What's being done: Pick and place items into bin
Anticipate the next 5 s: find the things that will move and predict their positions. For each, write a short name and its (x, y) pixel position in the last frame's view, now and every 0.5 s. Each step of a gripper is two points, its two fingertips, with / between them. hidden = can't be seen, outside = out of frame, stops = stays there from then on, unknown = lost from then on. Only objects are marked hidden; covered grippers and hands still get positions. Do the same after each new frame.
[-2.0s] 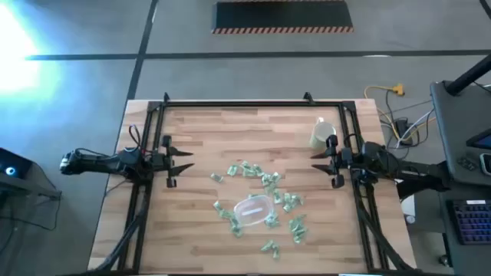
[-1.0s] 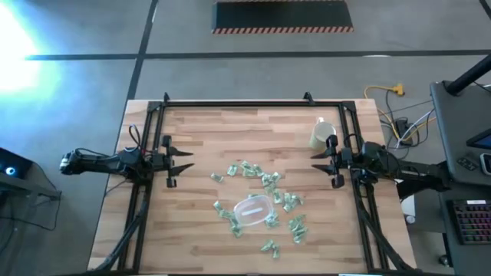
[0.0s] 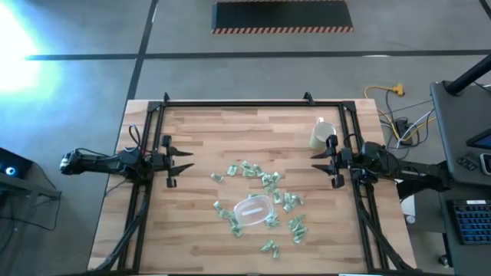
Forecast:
robot's left gripper: (195, 157)/(195, 164) (195, 157)/(195, 164) (195, 157)/(195, 164) (195, 157)/(195, 164) (195, 157)/(195, 164) (195, 157)/(195, 164) (195, 157)/(195, 164) (194, 155)/(194, 163) (201, 167)/(200, 176) (213, 164)/(213, 172) (221, 171)/(220, 178)

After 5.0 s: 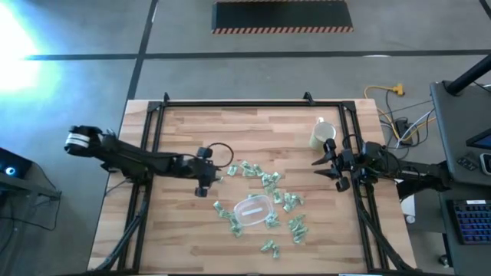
green packet: (217, 177) (217, 177) (218, 178) (222, 180) (238, 199) (249, 210) (254, 209) (257, 206) stops
robot's left gripper: (221, 171)/(220, 178) (217, 171)/(217, 178) (217, 174)/(217, 179) (221, 176)/(221, 176) (237, 199)/(237, 199) (250, 209)/(250, 209) (252, 205)/(250, 210) (246, 202)/(243, 210) (229, 191)/(228, 200) (221, 185)/(221, 193) (220, 184)/(220, 193)
robot's right gripper: (314, 171)/(312, 166) (314, 172)/(312, 166) (314, 172)/(312, 167) (314, 173)/(312, 167) (314, 172)/(312, 167) (312, 173)/(310, 167) (314, 179)/(312, 173) (312, 192)/(309, 186) (302, 194)/(300, 188) (295, 201)/(295, 195) (294, 199)/(295, 195)

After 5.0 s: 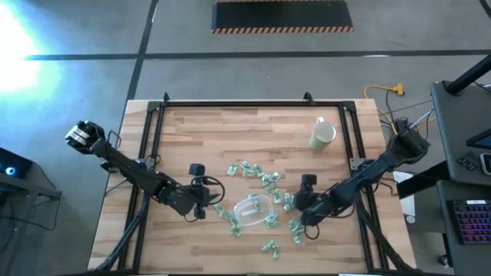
green packet: (297, 199) (297, 199) (297, 199) (280, 206) (270, 210) (264, 214) (259, 216) stops
robot's left gripper: (220, 184)/(220, 193) (220, 184)/(220, 193) (220, 184)/(220, 193) (220, 184)/(220, 193) (221, 185)/(222, 193) (221, 187)/(222, 195) (221, 187)/(221, 195) (217, 198)/(216, 206) (216, 204)/(215, 212) (220, 203)/(218, 211) (219, 206)/(219, 209)
robot's right gripper: (294, 199)/(295, 195) (300, 196)/(300, 192) (299, 194)/(299, 194) (279, 196)/(279, 196) (270, 208)/(270, 208) (262, 208)/(262, 208) (263, 213)/(261, 207) (273, 217)/(270, 211) (284, 223)/(282, 218) (287, 227)/(285, 223) (287, 226)/(286, 223)

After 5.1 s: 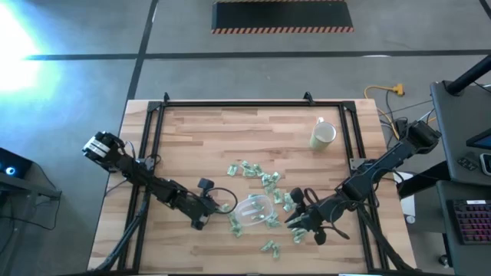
green packet: (217, 209) (214, 203) (233, 208) (245, 212) (245, 217) stops
green packet: (298, 219) (298, 219) (298, 219) (298, 219) (298, 219) (298, 219) (298, 219) (298, 219) (297, 219) (297, 219) (288, 216)
robot's left gripper: (219, 206)/(219, 208) (215, 201)/(215, 202) (235, 206)/(235, 207) (246, 211)/(246, 211) (250, 213)/(248, 217) (247, 195)/(246, 203) (240, 193)/(239, 201) stops
robot's right gripper: (287, 226)/(286, 223) (288, 225)/(287, 222) (288, 224)/(287, 221) (289, 223)/(287, 220) (289, 222)/(288, 219) (297, 216)/(296, 213) (300, 220)/(299, 218) (300, 218)/(299, 212) (299, 220)/(297, 213) (298, 218)/(297, 216) (295, 218)/(295, 218)

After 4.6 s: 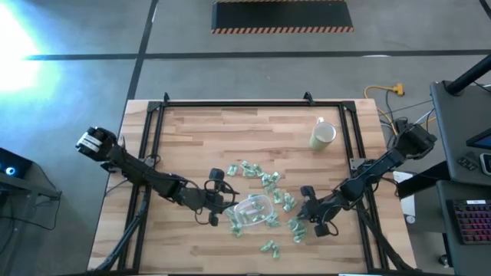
green packet: (297, 219) (286, 215) (275, 210) (262, 212) stops
robot's left gripper: (239, 194)/(239, 201) (239, 194)/(239, 201) (238, 194)/(238, 202) (233, 193)/(232, 201) (230, 193)/(230, 200) (228, 204)/(226, 211) (228, 205)/(226, 212) (229, 205)/(227, 211) (228, 208)/(227, 210) (227, 207)/(227, 207) (223, 203)/(223, 203)
robot's right gripper: (298, 218)/(297, 217) (292, 217)/(292, 217) (274, 207)/(274, 207) (263, 211)/(263, 211) (262, 213)/(261, 210) (270, 217)/(268, 211) (288, 226)/(285, 219) (291, 227)/(289, 222) stops

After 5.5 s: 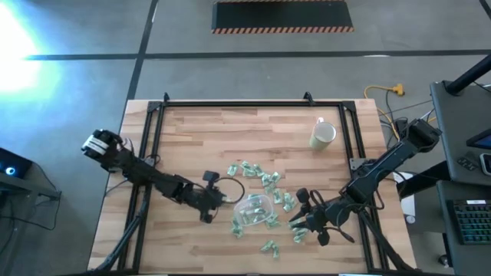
green packet: (226, 200) (226, 201) (226, 200) (226, 198) (235, 199) (244, 207) (247, 211) stops
robot's left gripper: (226, 197)/(226, 201) (227, 196)/(226, 205) (226, 199)/(226, 203) (226, 200)/(226, 200) (236, 198)/(236, 198) (245, 206)/(245, 207) (249, 206)/(246, 212) (258, 207)/(255, 216) (259, 206)/(256, 215) (240, 195)/(237, 205) (235, 195)/(232, 204)
robot's right gripper: (292, 226)/(290, 222) (292, 225)/(290, 222) (292, 225)/(290, 222) (292, 225)/(290, 222) (292, 225)/(290, 222) (292, 225)/(291, 222) (292, 224)/(291, 221) (292, 224)/(291, 221) (294, 221)/(293, 218) (294, 211)/(294, 207) (293, 210)/(291, 203)

